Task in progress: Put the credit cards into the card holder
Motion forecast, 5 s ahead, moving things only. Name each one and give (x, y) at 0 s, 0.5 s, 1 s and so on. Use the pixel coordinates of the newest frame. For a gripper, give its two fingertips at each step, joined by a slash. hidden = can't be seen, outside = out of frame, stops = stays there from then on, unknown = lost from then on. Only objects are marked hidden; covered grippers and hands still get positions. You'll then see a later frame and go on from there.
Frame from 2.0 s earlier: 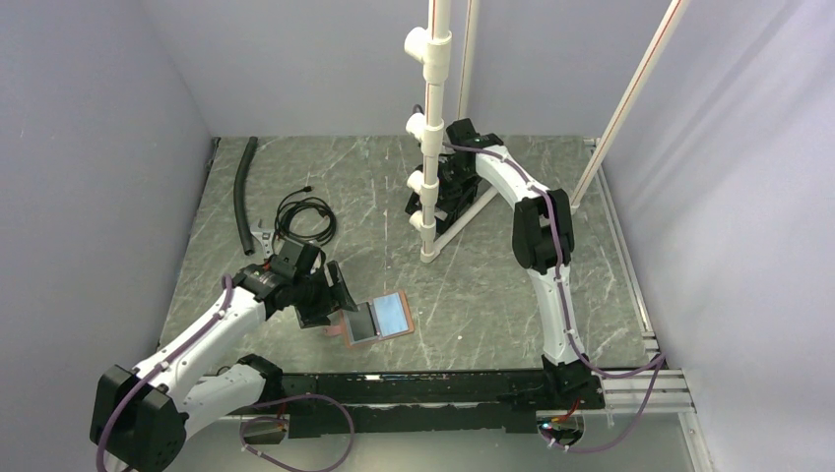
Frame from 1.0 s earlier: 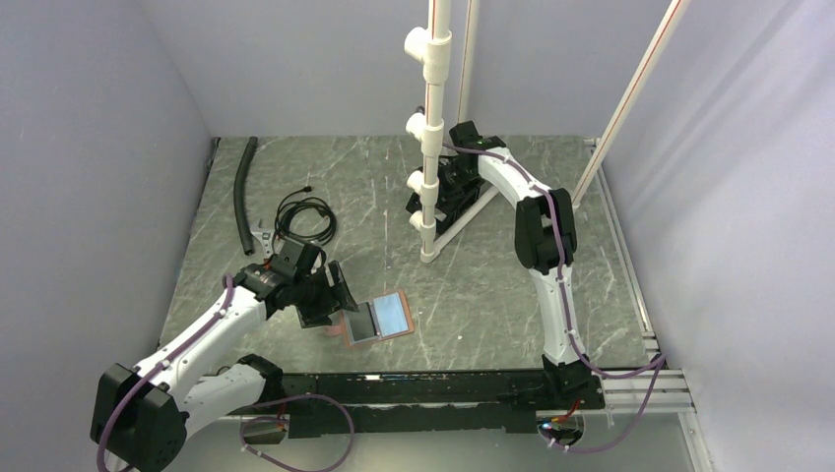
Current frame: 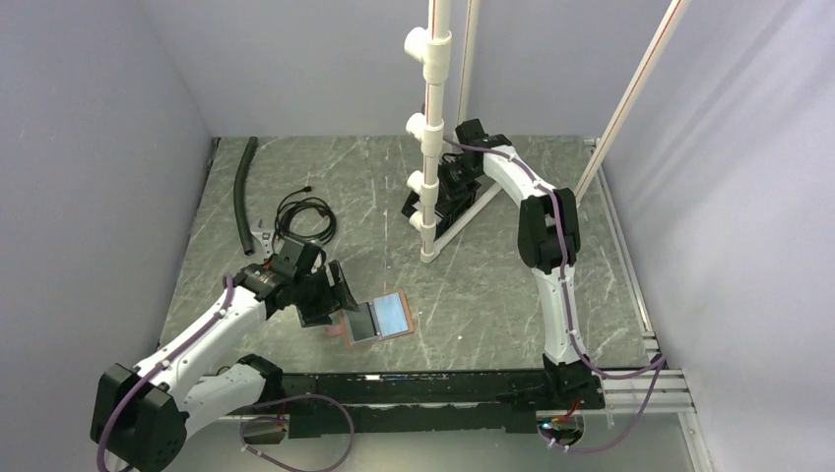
gold credit card: hidden (457, 193) (477, 199) (448, 240) (417, 281) (386, 305) (363, 322) stops
robot's left gripper: (332, 320)/(358, 308) (332, 320)/(358, 308) (339, 315)/(365, 302) (391, 304)/(404, 290) (407, 310)/(413, 301) (395, 310)/(395, 310) (365, 331)/(365, 331) stops
robot's right gripper: (429, 210)/(431, 210) (432, 194)/(433, 194) (478, 193)/(479, 193) (454, 289)/(454, 289) (422, 286)/(422, 286) (419, 297)/(431, 301) (397, 314)/(397, 314) stops

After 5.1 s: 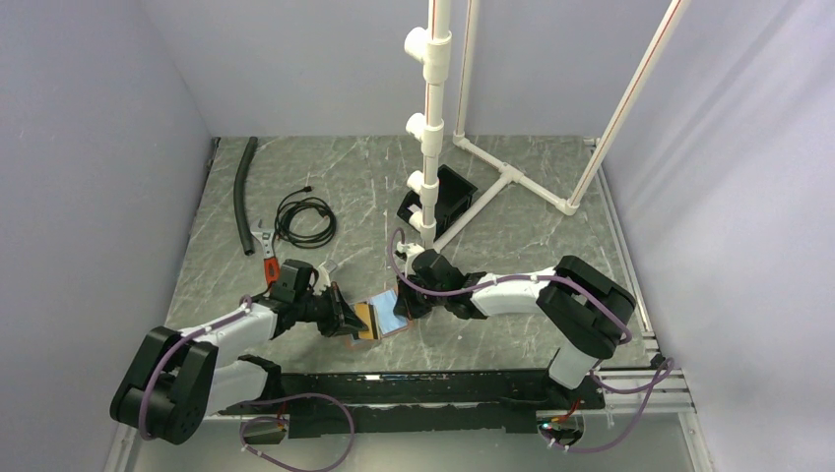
robot's left gripper: (366, 327)/(366, 327) (368, 324)/(368, 324) (369, 319)/(369, 319) (371, 320)/(371, 320) (372, 319)/(372, 319) (379, 316)/(379, 316) (365, 318)/(376, 308) (364, 317)/(377, 307) (375, 313)/(389, 305) (359, 315)/(376, 307) (364, 316)/(382, 309)

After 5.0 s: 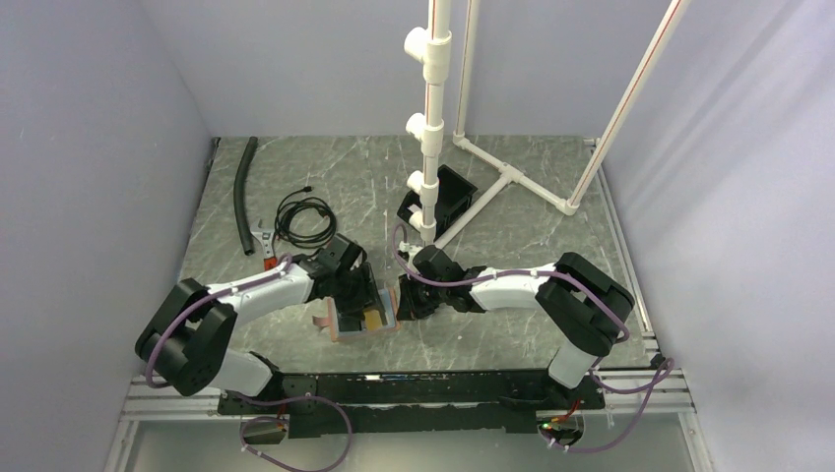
robot's left gripper: (364, 316)/(382, 309) (367, 315)/(385, 309) (358, 313)/(379, 307) (367, 306)/(386, 301) (357, 314)/(378, 308) (362, 318)/(362, 318) (364, 317)/(364, 317) (364, 317)/(364, 317) (364, 317)/(364, 317) (360, 319)/(363, 318) (344, 320)/(354, 317)
robot's right gripper: (398, 318)/(399, 317) (397, 318)/(399, 317) (397, 318)/(399, 317) (397, 318)/(399, 317) (398, 319)/(402, 317) (390, 312)/(399, 310) (384, 310)/(393, 309) (382, 312)/(390, 312) (379, 312)/(386, 312) (370, 309)/(376, 309) (364, 309)/(372, 309)

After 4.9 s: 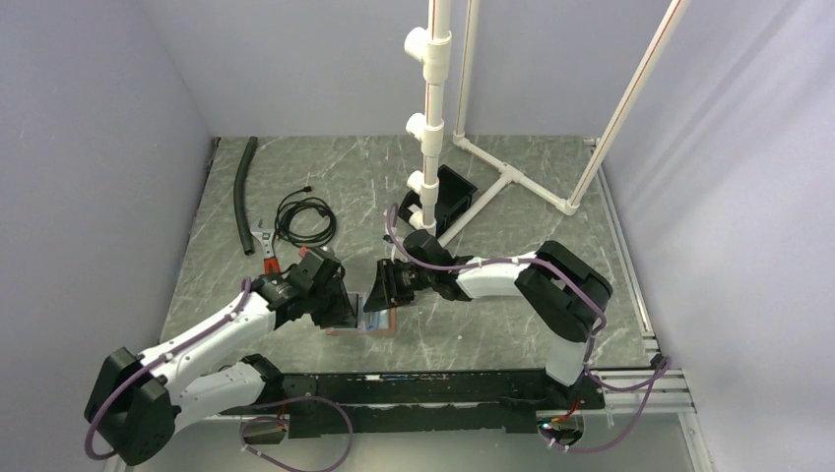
robot's left gripper: (347, 320)/(356, 317) (338, 308)/(350, 300) (354, 301)/(363, 294) (354, 304)/(362, 297) stops

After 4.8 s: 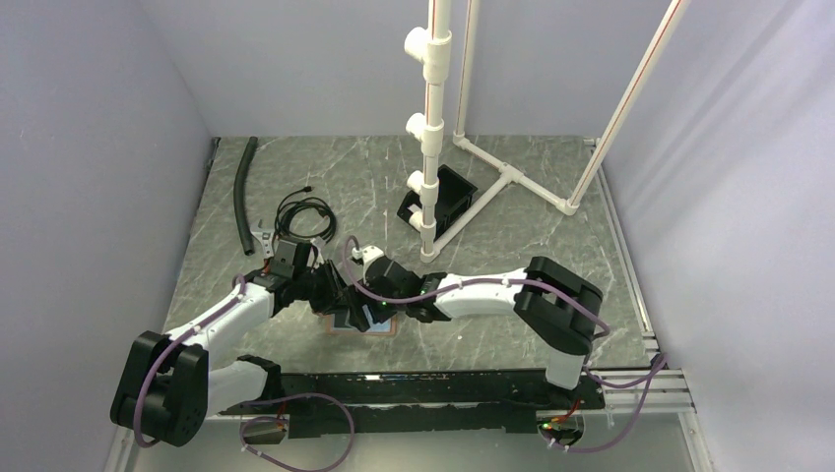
brown card holder with clear sleeves: (360, 313) (362, 314) (363, 314) (363, 314) (363, 314) (363, 314) (369, 309) (376, 305) stops
robot's left gripper: (354, 305)/(360, 301) (350, 308)/(361, 300) (334, 302)/(346, 296) (343, 307)/(349, 303) (331, 312)/(339, 307) (325, 305)/(348, 293) (338, 314)/(349, 307) stops
robot's right gripper: (351, 321)/(374, 307) (366, 313)/(377, 307) (376, 315)/(385, 310) (371, 305)/(387, 297) (385, 324)/(390, 321) (454, 252)/(464, 252) (455, 185)/(479, 187) (418, 196)/(441, 191) (411, 209)/(430, 204) (413, 215)/(420, 213) (417, 212)/(419, 212)

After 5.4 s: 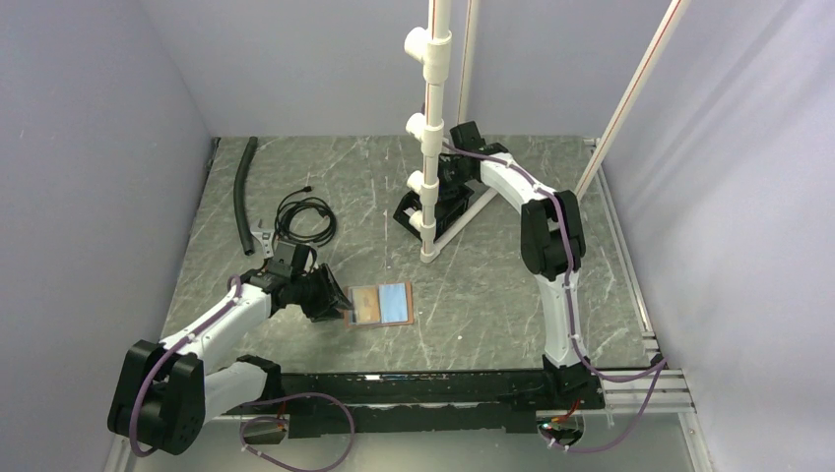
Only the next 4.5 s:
black credit card: hidden hidden (471, 216) (443, 249) (409, 287) (395, 290) (392, 287) (393, 290) (394, 308) (396, 316)
robot's left gripper: (341, 314)/(352, 306) (341, 313)/(352, 306) (343, 313)/(355, 306) (360, 294)/(374, 285) (363, 305)/(376, 295) (383, 295)/(390, 283) (388, 282)/(388, 281) (385, 284)/(388, 280) (345, 313)/(368, 301) (348, 319)/(362, 315)
robot's right gripper: (420, 206)/(420, 206) (430, 177)/(431, 177) (476, 188)/(477, 188) (450, 278)/(451, 278) (410, 286)/(411, 286) (402, 275)/(402, 275) (399, 274)/(400, 275) (395, 284)/(395, 284) (395, 301)/(395, 301) (397, 310)/(397, 310)

